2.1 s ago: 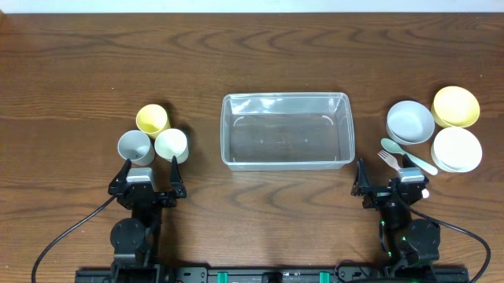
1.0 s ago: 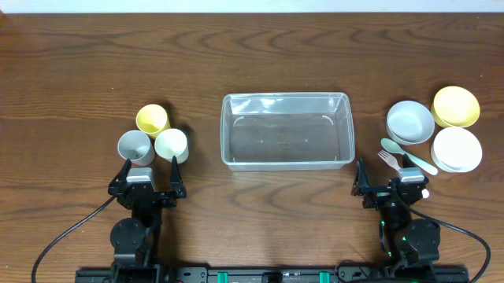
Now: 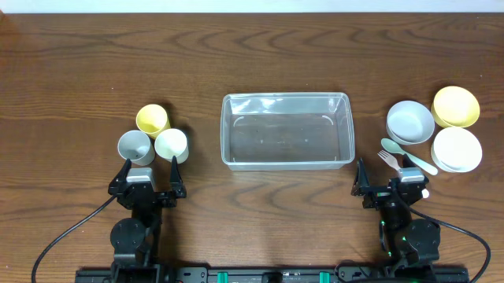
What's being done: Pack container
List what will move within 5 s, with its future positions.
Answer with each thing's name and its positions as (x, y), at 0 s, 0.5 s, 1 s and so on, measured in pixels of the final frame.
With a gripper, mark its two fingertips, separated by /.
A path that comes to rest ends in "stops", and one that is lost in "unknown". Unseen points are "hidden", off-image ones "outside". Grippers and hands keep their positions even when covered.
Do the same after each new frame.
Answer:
robot's left gripper: (130, 161)/(172, 159) (130, 161)/(172, 158) (131, 161)/(172, 158) (124, 140)/(168, 135) (131, 144)/(173, 139) (149, 151)/(189, 145) (169, 148)/(207, 146) (175, 148)/(189, 148) (182, 148)/(182, 148) (206, 117)/(207, 117) (246, 115)/(246, 115)
robot's right gripper: (360, 160)/(403, 157) (360, 160)/(403, 157) (362, 160)/(404, 158) (372, 154)/(418, 155) (369, 137)/(414, 139) (381, 135)/(426, 143) (375, 138)/(417, 147) (374, 140)/(416, 149) stops

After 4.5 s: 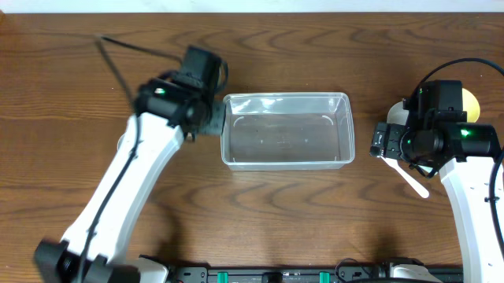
yellow cup: hidden hidden (154, 122) (154, 122) (154, 122) (153, 125) (169, 106) hidden hidden hidden (233, 157)
clear plastic container: (287, 131) (287, 131) (286, 131) (285, 131) (285, 131) (285, 131) (285, 131) (284, 132) (282, 132) (280, 134) (278, 138)
robot's left gripper: (206, 117)/(207, 117) (246, 115)/(246, 115) (250, 125)/(252, 126) (239, 103)/(258, 111) (148, 86)/(177, 84) (161, 126)/(170, 124) (179, 109)/(180, 109) (231, 134)/(232, 135) (241, 156)/(241, 157) (244, 156)/(244, 156) (234, 160)/(249, 168)

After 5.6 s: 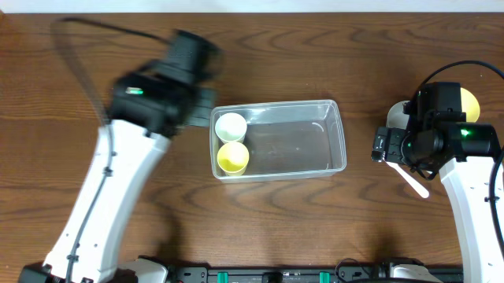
grey cup: hidden (137, 149) (137, 153) (136, 155) hidden hidden (258, 127) stops
robot's left gripper: (176, 101)/(203, 106) (129, 139)/(152, 132) (147, 150)/(154, 148) (157, 135)/(158, 135) (250, 107)/(251, 107) (277, 129)/(277, 129) (265, 129)/(269, 131) (257, 109)/(276, 118) (145, 79)/(177, 76) (124, 113)/(155, 108) (149, 150)/(175, 145)
robot's right gripper: (376, 148)/(419, 156) (376, 148)/(419, 156) (376, 149)/(419, 157) (376, 148)/(419, 157) (376, 148)/(419, 156) (376, 147)/(419, 156) (376, 148)/(419, 156) (376, 149)/(419, 157) (387, 129)/(429, 135) (376, 100)/(417, 102) (370, 120)/(394, 120)

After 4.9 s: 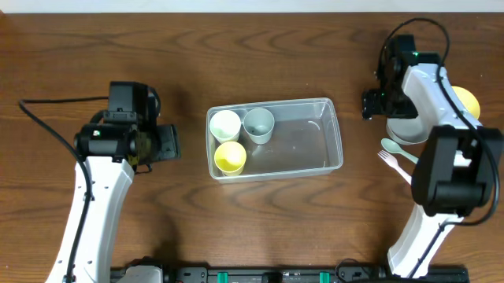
grey bowl: (409, 123) (406, 122) (403, 119) hidden (313, 122) (306, 132) (302, 138) stops
white bowl: (457, 149) (457, 149) (457, 149) hidden (457, 149) (457, 149) (457, 149) (457, 149) (456, 150) (456, 157) (444, 147)
robot's right gripper: (369, 117)/(399, 117) (377, 124)/(384, 124) (382, 121)/(382, 121) (351, 80)/(351, 80) (294, 125)/(294, 125) (286, 136)/(297, 129) (334, 106)/(356, 101) (446, 111)/(475, 127) (426, 148)/(449, 162) (433, 157)/(434, 158) (442, 137)/(442, 137)

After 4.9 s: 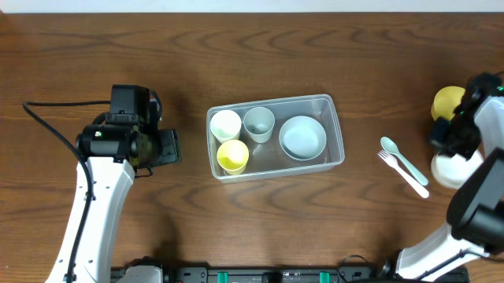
white bowl: (457, 166) (393, 74) (320, 112) (304, 131) (302, 137) stops
yellow bowl: (455, 108) hidden (455, 108) (455, 108) (455, 108) (455, 108) (455, 108) (453, 109) (453, 118) (433, 109) (339, 86)
robot's right gripper: (437, 154)/(437, 154) (374, 82)/(374, 82) (301, 123)/(301, 123) (294, 135)/(305, 127) (309, 124)/(326, 115) (445, 63)/(477, 72) (429, 95)/(455, 104) (429, 109)/(437, 112) (433, 112)/(433, 112) (430, 91)/(430, 91) (323, 93)/(323, 93)

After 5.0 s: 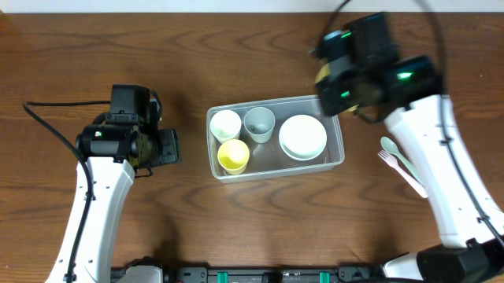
yellow bowl: (339, 86) (306, 119) (302, 137) stops
pale pink fork: (403, 174) hidden hidden (403, 174) (403, 174) (403, 174) (403, 174) (403, 174) (399, 175) (395, 174) (392, 172)
robot's right gripper: (323, 93)/(323, 93) (287, 128)/(287, 128) (285, 135)/(293, 130) (345, 98)/(365, 95) (394, 142)/(425, 150) (379, 158)/(411, 162) (374, 158)/(404, 161) (373, 161)/(401, 164) (381, 161)/(395, 162) (383, 160)/(393, 161) (384, 158)/(392, 158)

